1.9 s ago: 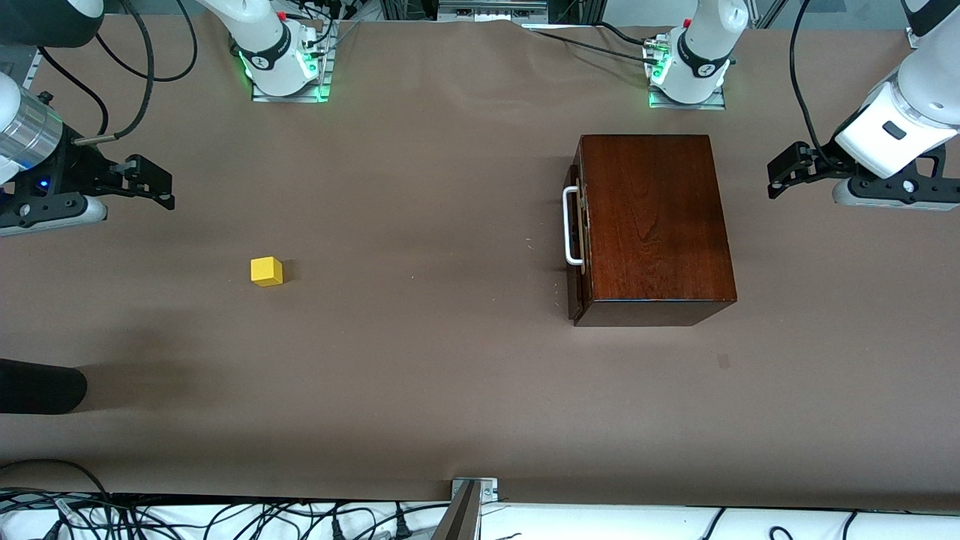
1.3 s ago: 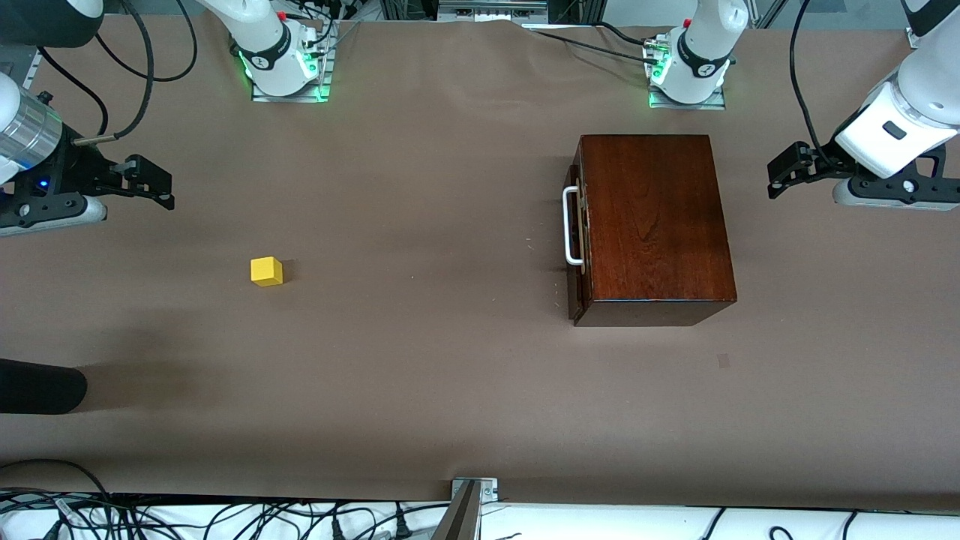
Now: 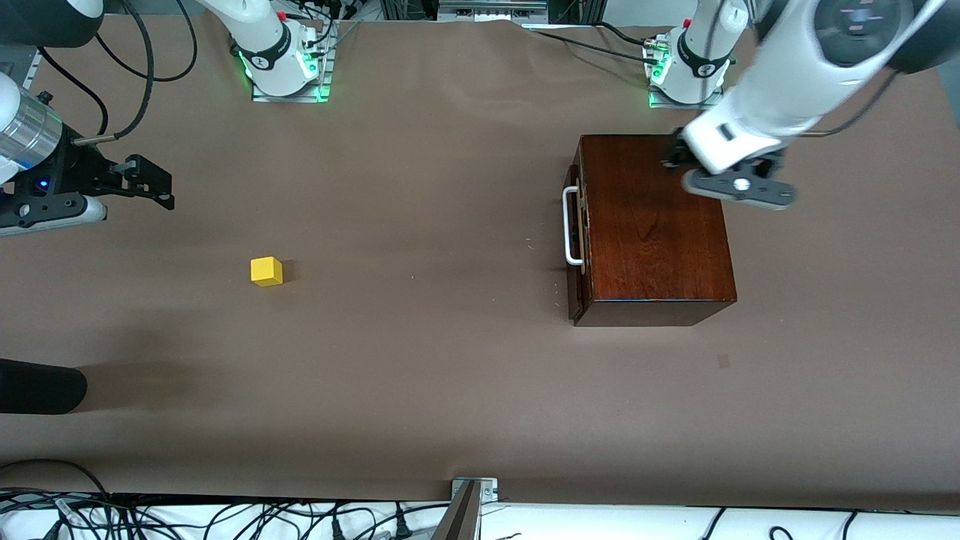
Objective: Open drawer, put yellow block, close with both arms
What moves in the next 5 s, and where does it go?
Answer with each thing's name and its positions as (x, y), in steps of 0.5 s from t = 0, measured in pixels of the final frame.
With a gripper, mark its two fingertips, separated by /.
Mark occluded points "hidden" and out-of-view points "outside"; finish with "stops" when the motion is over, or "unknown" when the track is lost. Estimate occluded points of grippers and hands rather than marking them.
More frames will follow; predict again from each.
wooden drawer with white handle: (641, 226) (641, 226) (641, 226) (641, 226) (641, 226) (632, 226) (607, 226) (582, 226) (570, 226) stops
robot's left gripper: (673, 167)/(730, 178) (569, 192)/(621, 198) (536, 210)/(582, 212) (531, 213)/(574, 213) (529, 218)/(571, 218) (517, 226)/(558, 224) (490, 229)/(531, 225) (466, 230)/(507, 226) (456, 215)/(500, 209) (529, 214)/(582, 209) (667, 247)/(726, 252)
robot's right gripper: (108, 214)/(169, 205) (107, 214)/(169, 205) (107, 214)/(169, 205) (107, 214)/(169, 205) (108, 214)/(169, 205) (108, 214)/(169, 205) (107, 214)/(168, 205) (105, 218)/(166, 209) (106, 228)/(168, 219) (134, 246)/(191, 238) (189, 280)/(237, 273)

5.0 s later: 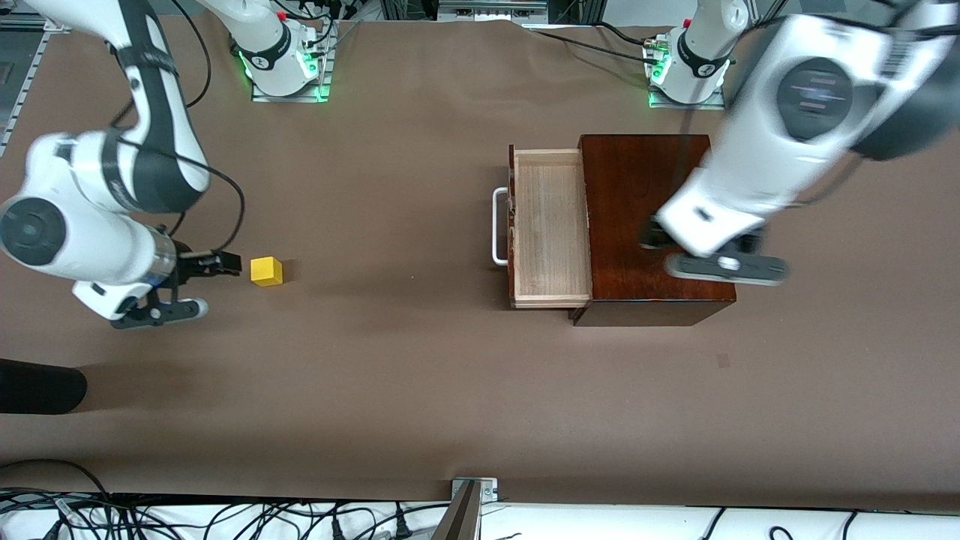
yellow block: (267, 272) (267, 272) (267, 272) (265, 274) (272, 272) (370, 238) (467, 203) (511, 193) (532, 195) (536, 203) (533, 209)
robot's left gripper: (654, 246)/(713, 251) (741, 235)/(801, 246) (798, 209)/(853, 216) (779, 202)/(838, 211) (771, 200)/(830, 210) stops
robot's right gripper: (185, 277)/(234, 270) (219, 279)/(262, 275) (237, 273)/(277, 270) (249, 274)/(282, 271) (248, 278)/(271, 275) (279, 279)/(304, 265) (448, 221)/(465, 200) (527, 181)/(536, 159) (538, 202)/(542, 182) (537, 214)/(538, 194) (535, 220)/(533, 200)

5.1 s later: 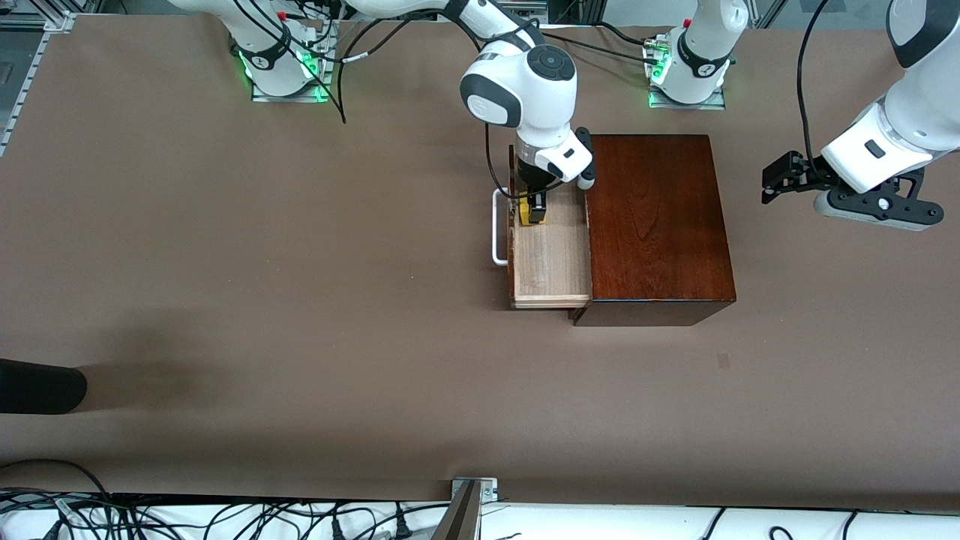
yellow block: (533, 210) (533, 210) (533, 210) (533, 210) (533, 210) (533, 210) (533, 210) (538, 210) (559, 212) hidden hidden
wooden drawer with white handle: (570, 226) (570, 226) (570, 226) (570, 226) (570, 226) (570, 226) (570, 226) (577, 226) (600, 226) (618, 226) (632, 226)
robot's left gripper: (770, 195)/(828, 205) (769, 195)/(828, 206) (760, 179)/(817, 193) (702, 137)/(749, 170) (568, 97)/(592, 144) (488, 143)/(502, 189) (469, 184)/(466, 224) (497, 196)/(495, 235) (522, 194)/(522, 235) (542, 198)/(544, 239) (559, 205)/(562, 247)
robot's right gripper: (534, 222)/(533, 202) (533, 226)/(532, 190) (427, 263)/(455, 221) (221, 272)/(280, 235) (122, 189)/(184, 169) (99, 191)/(163, 177) (96, 190)/(163, 176) (112, 203)/(177, 189) (91, 207)/(156, 196) stops

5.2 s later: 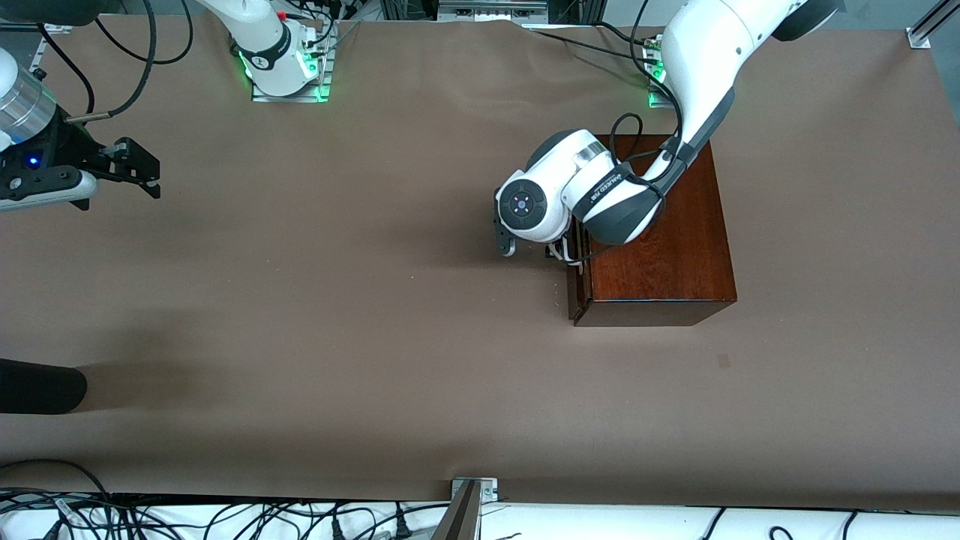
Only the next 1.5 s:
robot's left gripper: (559, 205)/(561, 246) (547, 199)/(550, 245) (678, 244)/(705, 295) (746, 233)/(799, 267)

